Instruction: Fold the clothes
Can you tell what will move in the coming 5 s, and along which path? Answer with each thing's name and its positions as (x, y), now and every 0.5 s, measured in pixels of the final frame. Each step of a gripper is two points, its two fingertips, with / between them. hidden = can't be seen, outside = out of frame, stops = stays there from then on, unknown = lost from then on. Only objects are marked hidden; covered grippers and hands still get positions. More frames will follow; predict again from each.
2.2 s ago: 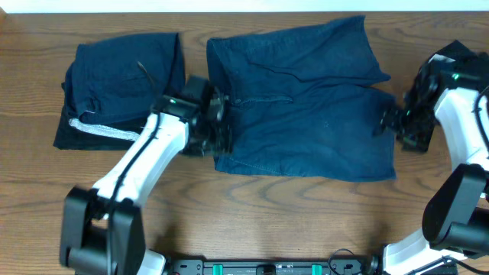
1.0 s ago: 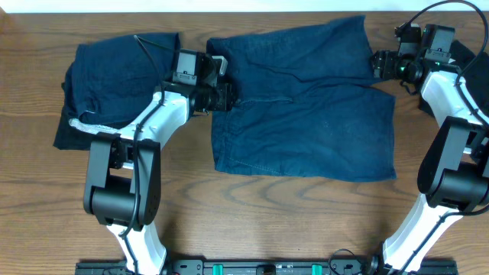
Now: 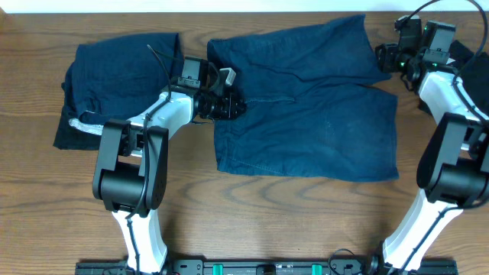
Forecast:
robot's left gripper: (237, 109)/(245, 109) (237, 109)/(245, 109) (241, 109)/(241, 109) (230, 111)/(231, 111) (218, 114)/(218, 114) (212, 101)/(223, 99) (218, 64)/(230, 63) (219, 68)/(231, 67) (217, 69)/(230, 68) (214, 74)/(227, 73) (223, 71)/(235, 69)
robot's right gripper: (376, 49)/(391, 48) (366, 56)/(372, 56) (361, 58)/(366, 57) (363, 58)/(367, 58) (363, 58)/(367, 58) (363, 58)/(368, 58) (366, 43)/(374, 43) (350, 38)/(359, 36) (346, 57)/(355, 56) stops

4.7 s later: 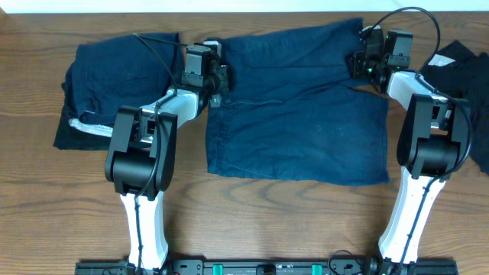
robot's left gripper: (218, 71)/(231, 70) (223, 73)/(235, 71) (218, 72)/(232, 70) (222, 72)/(233, 70) (222, 70)/(223, 70) (205, 70)/(213, 67) (206, 62)/(220, 57) (215, 68)/(230, 63) (219, 68)/(233, 63) (222, 67)/(230, 65) (226, 66)/(226, 66)

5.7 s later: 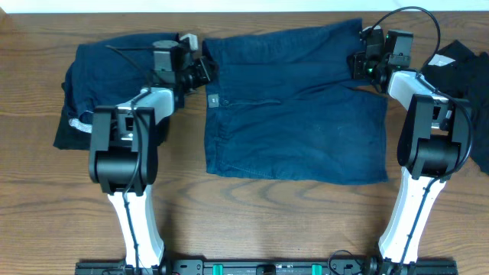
robot's left gripper: (214, 64)/(215, 64) (209, 76)/(210, 75) (200, 67)/(204, 65) (194, 48)/(199, 46) (214, 67)/(218, 66) (211, 72)/(214, 71) (187, 65)/(205, 62) (171, 111)/(194, 104) (174, 121)/(200, 112) (179, 128)/(204, 118) (179, 127)/(204, 117)
robot's right gripper: (348, 60)/(355, 59) (347, 61)/(354, 60) (346, 59)/(356, 57) (356, 23)/(358, 22) (340, 49)/(341, 49) (362, 51)/(363, 51) (365, 44)/(397, 47) (366, 114)/(400, 131) (360, 170)/(385, 185) (362, 175)/(385, 192) (366, 176)/(387, 193)

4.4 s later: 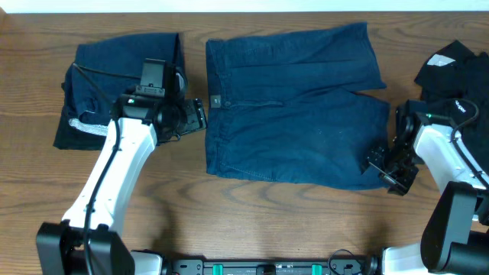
dark blue shorts: (297, 108) (297, 108) (297, 108) (297, 108) (297, 108) (297, 108) (297, 113) (296, 119) (292, 126) (292, 113) (290, 98)
robot's left gripper: (179, 126)/(203, 117) (179, 127)/(204, 118) (179, 127)/(204, 117) (182, 131)/(200, 124) (192, 170)/(215, 157) (205, 172)/(226, 157) (218, 174)/(225, 169) (214, 182)/(216, 181) (210, 194)/(211, 194) (209, 164)/(210, 163) (206, 103)/(207, 102)
robot's right gripper: (364, 173)/(388, 191) (366, 177)/(388, 194) (368, 176)/(384, 190) (375, 183)/(376, 183) (375, 183)/(375, 183) (375, 183)/(375, 183) (375, 183)/(375, 183) (382, 186)/(382, 186) (393, 187)/(393, 187) (397, 140)/(397, 140) (382, 84)/(382, 84)

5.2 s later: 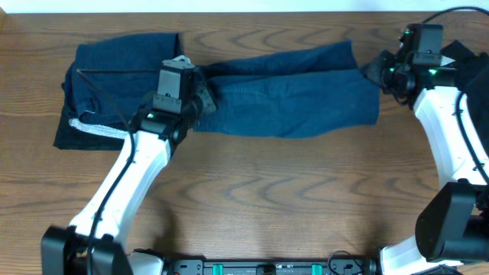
dark blue shorts: (288, 95) (284, 93) (281, 91) (280, 91) (280, 91) (280, 91) (280, 91) (280, 90) (281, 95) (287, 111) (290, 122)
robot's left gripper: (203, 93)/(204, 93) (198, 91)/(199, 91) (185, 96)/(210, 83) (189, 79)/(203, 73) (221, 94)/(222, 94) (224, 86)/(225, 86) (223, 71)/(224, 71) (210, 81)/(212, 80) (212, 109)/(213, 108) (214, 142)/(215, 142) (217, 120)/(218, 120)
robot's right gripper: (373, 69)/(373, 69) (353, 58)/(353, 58) (331, 52)/(359, 61) (337, 45)/(359, 48) (307, 74)/(307, 74) (294, 70)/(294, 70) (305, 46)/(305, 46) (301, 68)/(301, 68) (297, 95)/(297, 95) (322, 126)/(322, 126) (330, 112)/(330, 112)

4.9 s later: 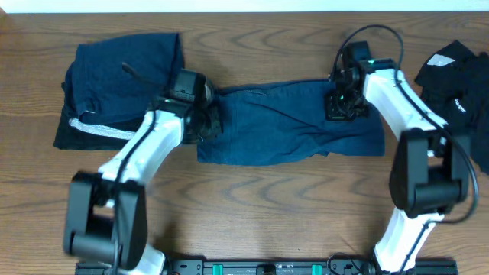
robot's left gripper: (215, 129)/(215, 129) (234, 105)/(236, 105) (234, 102)/(236, 102) (229, 102)/(231, 102) (235, 81)/(238, 81) (262, 98)/(264, 98) (257, 98)/(260, 98) (254, 96)/(256, 96) (232, 86)/(235, 86) (225, 106)/(227, 106) (224, 108)/(227, 108)
robot's right gripper: (332, 117)/(332, 117) (315, 117)/(315, 117) (315, 147)/(315, 147) (340, 161)/(340, 161) (337, 137)/(337, 137) (330, 107)/(330, 107) (325, 97)/(325, 97) (334, 91)/(334, 91) (335, 93)/(335, 93) (333, 109)/(333, 109) (341, 144)/(341, 144)

